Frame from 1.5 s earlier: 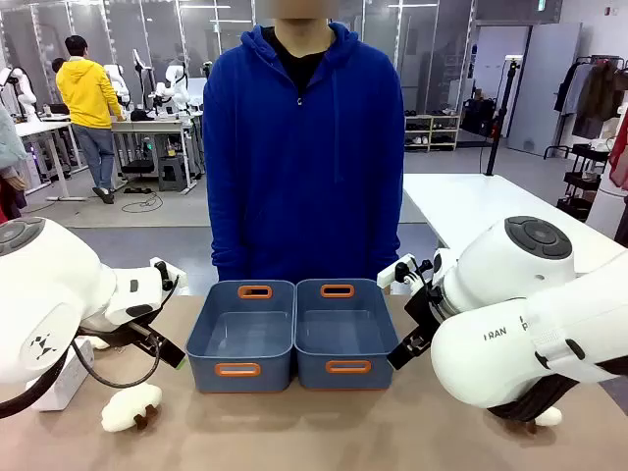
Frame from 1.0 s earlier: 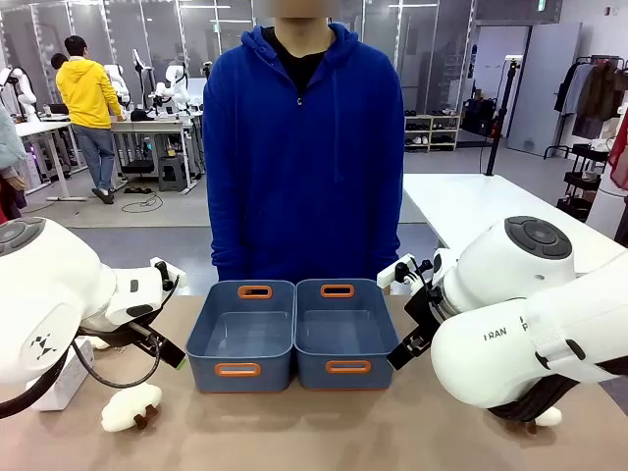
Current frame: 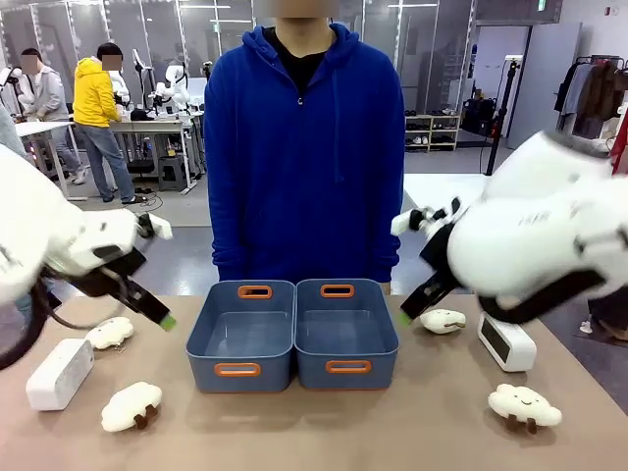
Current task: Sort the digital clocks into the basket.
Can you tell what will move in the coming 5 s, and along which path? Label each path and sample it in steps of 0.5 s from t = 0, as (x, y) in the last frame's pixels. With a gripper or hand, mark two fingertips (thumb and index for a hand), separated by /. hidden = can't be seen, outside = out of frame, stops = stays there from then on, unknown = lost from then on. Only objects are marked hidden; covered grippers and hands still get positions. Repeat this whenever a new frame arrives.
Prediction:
white cloud plush toy: (110, 334) (110, 334) (110, 334) (110, 334) (110, 334) (111, 334) (115, 335) (158, 316) (211, 255) (351, 318) (346, 333)
hand on the left: outside outside outside outside (225, 287)/(218, 299) (187, 289)/(177, 301) (141, 331)/(113, 344) (175, 315)/(161, 326) (222, 245)/(206, 263) (366, 320)/(349, 333) (368, 343)/(345, 351)
hand on the right: (376, 300)/(382, 312) (376, 300)/(382, 312) (376, 300)/(382, 312) (376, 300)/(382, 312) (374, 298)/(381, 309) (370, 293)/(377, 303) (365, 289)/(373, 299) (368, 291)/(376, 301) (377, 295)/(384, 306) (389, 292)/(395, 302) (394, 290)/(401, 296)
robot's left gripper: (168, 324)/(142, 305) (68, 279)/(56, 268) outside stops
robot's right gripper: (437, 298)/(407, 318) (502, 254)/(482, 259) (572, 270)/(562, 267) (573, 275)/(563, 271) stops

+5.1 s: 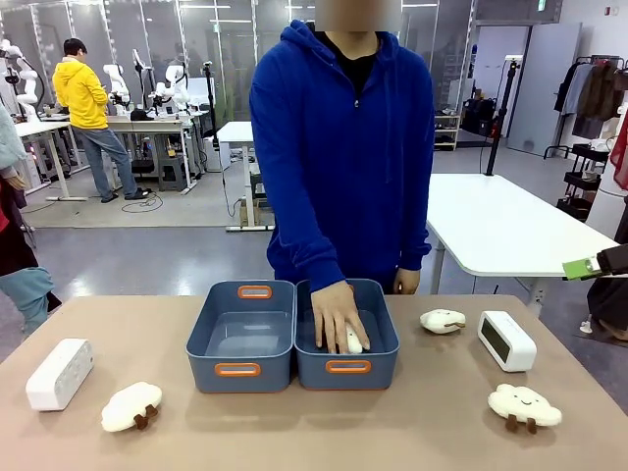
white digital clock: (506, 340) (506, 340) (506, 340) (506, 340) (506, 340) (506, 340) (537, 329) (606, 307) (626, 307) (621, 304) (613, 298)
white cloud plush toy: (443, 321) (443, 321) (443, 321) (443, 321) (443, 321) (443, 321) (443, 321) (443, 321) (428, 285) (402, 288) (373, 304)
hand on the left: (368, 347)/(344, 354) outside outside outside outside (282, 295)/(275, 308) (282, 290)/(275, 304) (279, 286)/(272, 298) (276, 283)/(269, 295) outside outside
hand on the right: (395, 289)/(402, 294) (387, 284)/(394, 290) (379, 279)/(385, 285) (381, 283)/(386, 290) (385, 288)/(391, 295) (391, 281)/(397, 288) (403, 279)/(410, 293) (421, 307)/(437, 331) (414, 276)/(438, 299) (393, 254)/(415, 274) (370, 239)/(388, 256)
robot's right gripper: (576, 276)/(564, 272) (545, 283)/(511, 274) (541, 303)/(501, 297) (529, 323)/(489, 320) (510, 351)/(490, 351) (504, 347)/(500, 347) (520, 333)/(499, 331) (614, 314)/(594, 315) outside outside (620, 304)/(609, 307)

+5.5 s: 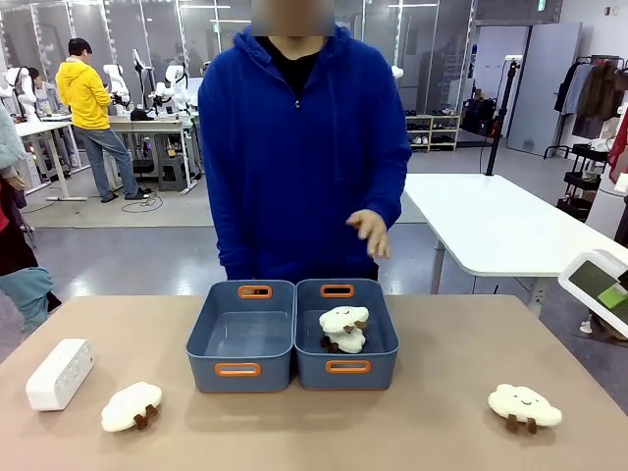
white digital clock: (604, 292) (468, 269) (318, 271) (245, 293) (250, 316) (250, 334) (249, 348) stops
white cloud plush toy: (132, 407) (132, 407) (132, 407) (132, 407) (132, 407) (132, 407) (132, 407) (132, 407) (132, 407) (135, 401) (144, 384)
hand on the left: outside outside outside outside outside outside (261, 289)/(254, 302) (212, 304)/(205, 317) (164, 318)/(157, 332) (141, 332)/(133, 348) (158, 344)/(148, 363)
hand on the right: (347, 223)/(361, 237) (372, 257)/(377, 265) (377, 268)/(381, 276) (385, 289)/(391, 297) (386, 292)/(392, 302) (383, 294)/(390, 304) (379, 295)/(386, 305) (366, 294)/(373, 304) (353, 292)/(360, 303) (345, 291)/(352, 302) (345, 290)/(352, 302)
robot's right gripper: (611, 298)/(601, 302) (470, 268)/(462, 280) (322, 271)/(308, 283) (251, 291)/(236, 303) (254, 315)/(241, 326) (261, 316)/(238, 336) (263, 309)/(239, 329) (262, 314)/(239, 334) (261, 312)/(237, 332) (309, 266)/(289, 272) (454, 274)/(438, 273)

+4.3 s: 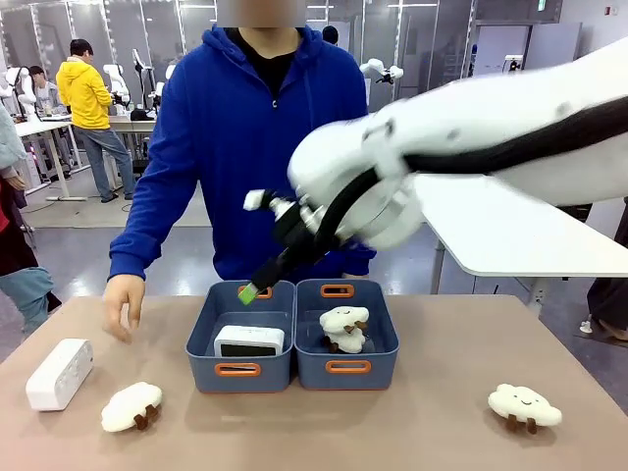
white digital clock: (60, 374) (60, 374) (60, 374) (60, 374) (60, 374) (60, 374) (60, 374) (60, 374) (60, 374) (81, 344) (101, 314)
white cloud plush toy: (344, 320) (344, 320) (344, 320) (344, 320) (344, 320) (344, 322) (345, 325) (344, 327) (339, 337) (340, 345) (341, 353)
white cloud plush toy: (132, 407) (140, 391) (149, 374) (167, 340) (212, 288) (287, 270) (348, 307) (342, 310) (310, 339) stops
hand on the left: (134, 327)/(128, 341) (152, 339)/(142, 357) (169, 352)/(156, 373) (187, 329)/(178, 349) (229, 278)/(216, 297) (304, 266)/(281, 281) (365, 306)/(344, 315) (358, 281)/(337, 296) (310, 230)/(309, 244) outside outside
hand on the right: (345, 291)/(352, 302) (345, 291)/(352, 302) (345, 290)/(351, 301) outside outside (387, 291)/(394, 300) (398, 289)/(403, 295) (392, 288)/(397, 294) (373, 280)/(379, 287) (377, 283)/(383, 290) (381, 286)/(386, 293)
robot's left gripper: outside outside outside outside outside (22, 331)/outside (62, 352)/(25, 348) (74, 370)/(30, 364) (63, 381)/(49, 379) (65, 377)/(42, 375) (26, 331)/(13, 321)
robot's right gripper: (268, 284)/(244, 298) (397, 272)/(383, 269) (535, 265)/(514, 273) (554, 278)/(538, 286) (561, 269)/(543, 278) stops

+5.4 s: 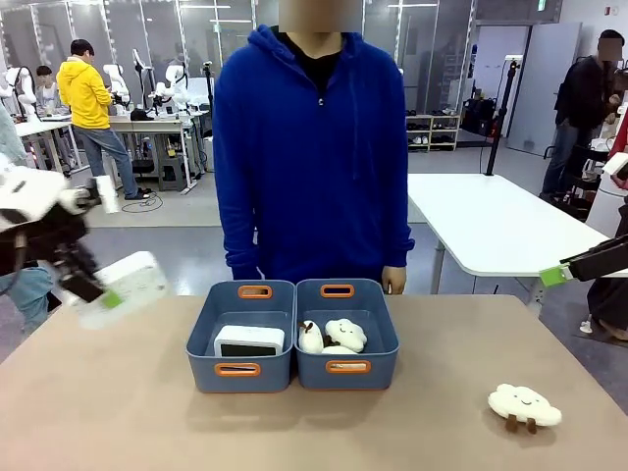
white digital clock: (118, 290) (185, 277) (240, 276) (244, 306) (244, 317) stops
white cloud plush toy: (524, 407) (524, 407) (524, 407) (524, 407) (524, 407) (508, 393) (475, 354) (427, 291) (373, 293) (340, 325) (337, 325)
hand on the left: outside outside (285, 291)/(279, 302) (285, 287)/(278, 298) (285, 279)/(277, 287) (285, 276)/(277, 280) (282, 278)/(275, 285) (277, 283)/(270, 293) (269, 285)/(262, 296) (261, 287)/(254, 299) outside
hand on the right: (384, 288)/(390, 295) (390, 290)/(396, 296) (397, 285)/(401, 293) (451, 297)/(467, 310) (482, 350)/(510, 368) (475, 373)/(500, 389) (457, 344)/(475, 357) (417, 278)/(430, 293) (366, 276)/(374, 296) (329, 303)/(338, 326) (354, 259)/(366, 277)
robot's left gripper: (110, 304)/(105, 288) (195, 272)/(194, 255) (237, 281)/(236, 266) (240, 318)/(239, 301) (239, 316)/(238, 291) (239, 308)/(233, 284) (242, 311)/(233, 292) (175, 244)/(181, 247) (48, 233)/(65, 247) outside/(8, 270) outside/(8, 271)

